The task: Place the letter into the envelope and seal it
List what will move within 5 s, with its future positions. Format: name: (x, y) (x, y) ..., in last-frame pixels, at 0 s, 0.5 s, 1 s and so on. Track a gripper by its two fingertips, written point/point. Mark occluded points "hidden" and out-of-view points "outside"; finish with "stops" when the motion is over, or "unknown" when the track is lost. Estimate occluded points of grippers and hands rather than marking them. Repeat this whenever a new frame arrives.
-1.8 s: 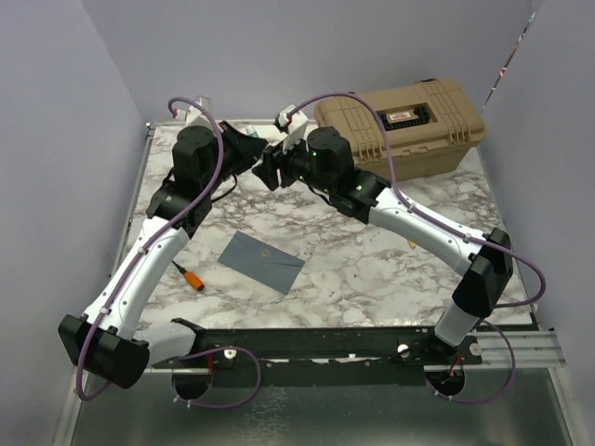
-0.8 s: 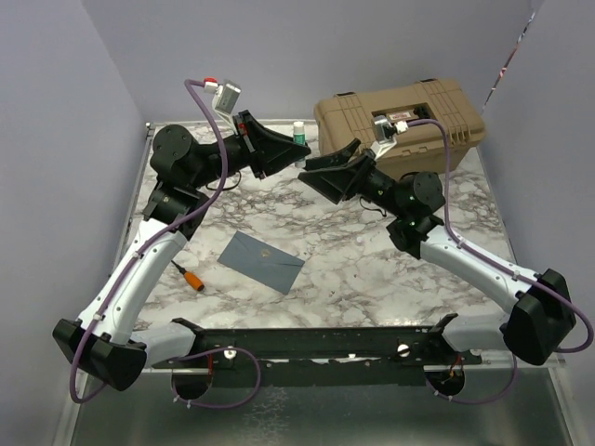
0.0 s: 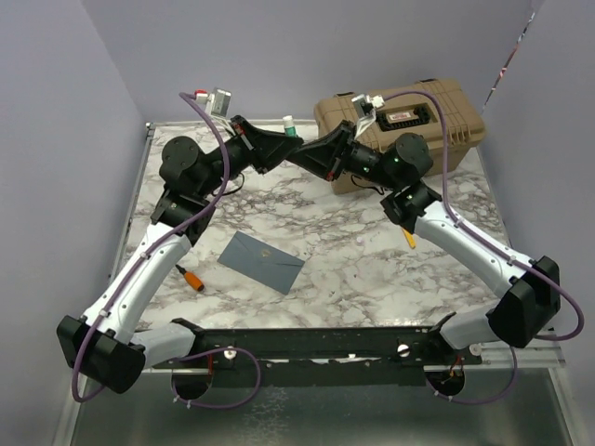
green and white glue stick: (292, 136) (280, 147) (293, 146) (304, 153) (306, 157) (306, 158) (299, 149) (287, 137) (279, 149) (281, 166) (282, 176)
robot's left gripper: (301, 138)/(302, 139) (287, 151)/(288, 150) (299, 149)/(300, 148) (314, 155)/(315, 156) (315, 161)/(315, 162) (316, 163)/(316, 165) (308, 139)/(308, 139) (286, 125)/(288, 124) (282, 146)/(284, 147) (289, 161)/(291, 163) (288, 180)/(289, 182)
robot's right gripper: (287, 153)/(288, 152) (287, 159)/(289, 158) (289, 167)/(312, 157) (305, 194)/(308, 189) (304, 184)/(301, 174) (300, 181)/(298, 174) (292, 156)/(292, 154) (281, 138)/(284, 136) (294, 186)/(313, 173) (321, 206)/(344, 205) (351, 221)/(373, 227)

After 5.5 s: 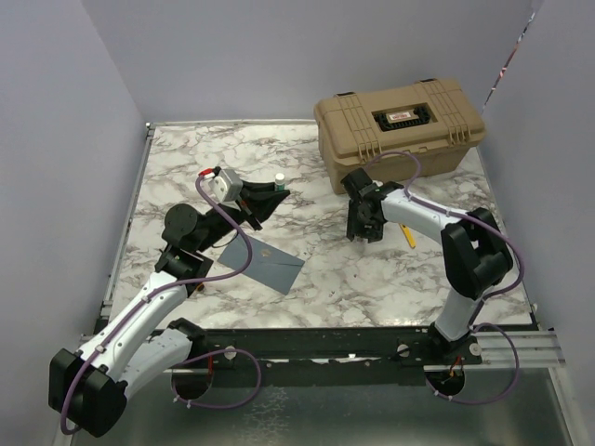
green and white glue stick: (280, 188) (278, 186) (278, 186) (283, 191) (288, 198) (289, 201) stops
small translucent white glue cap: (360, 240) (360, 240) (360, 240) hidden hidden (300, 192) (299, 193) (296, 196) stops
robot's left gripper: (286, 186)/(288, 188) (285, 184)/(286, 186) (284, 184)/(286, 186) (288, 188)/(289, 190) (296, 199)/(297, 201) (297, 201)/(298, 204) stops
robot's right gripper: (354, 238)/(369, 240) (353, 237)/(365, 238) (358, 240)/(361, 240) (351, 210)/(355, 210) (318, 185)/(321, 185) (303, 189)/(305, 190) (302, 191)/(304, 192) (298, 195)/(300, 195) stops

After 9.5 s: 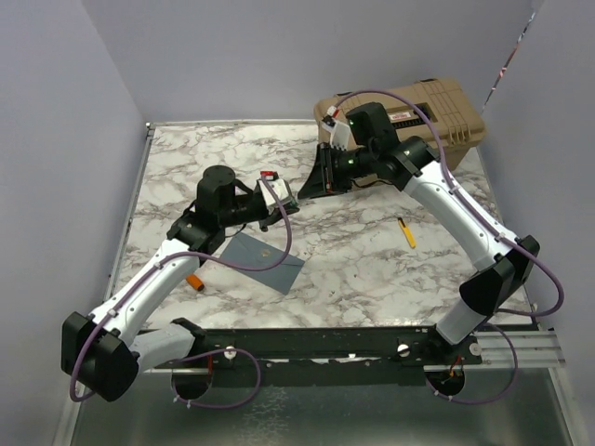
green and white glue stick: (292, 204) (297, 206) (304, 216) (309, 223) (304, 223) (305, 213) hidden hidden (315, 216) stops
small translucent white glue cap: (299, 198) hidden hidden hidden (311, 218) (308, 207) hidden hidden (320, 224) stops
robot's left gripper: (299, 204)/(300, 207) (301, 207)/(302, 210) (307, 221)/(307, 223) (309, 231)/(310, 234) (309, 222)/(310, 225) (308, 221)/(309, 222) (317, 217)/(319, 216) (312, 218)/(320, 212) (295, 204)/(322, 192) (202, 188)/(238, 176) (120, 194)/(166, 178)
robot's right gripper: (300, 197)/(303, 197) (302, 205)/(306, 205) (306, 218)/(309, 220) (308, 228)/(311, 230) (302, 210)/(323, 218) (340, 188)/(360, 198) (345, 193)/(365, 204) (350, 194)/(370, 205) (356, 189)/(376, 201) (375, 178)/(402, 193) (391, 171)/(421, 185)

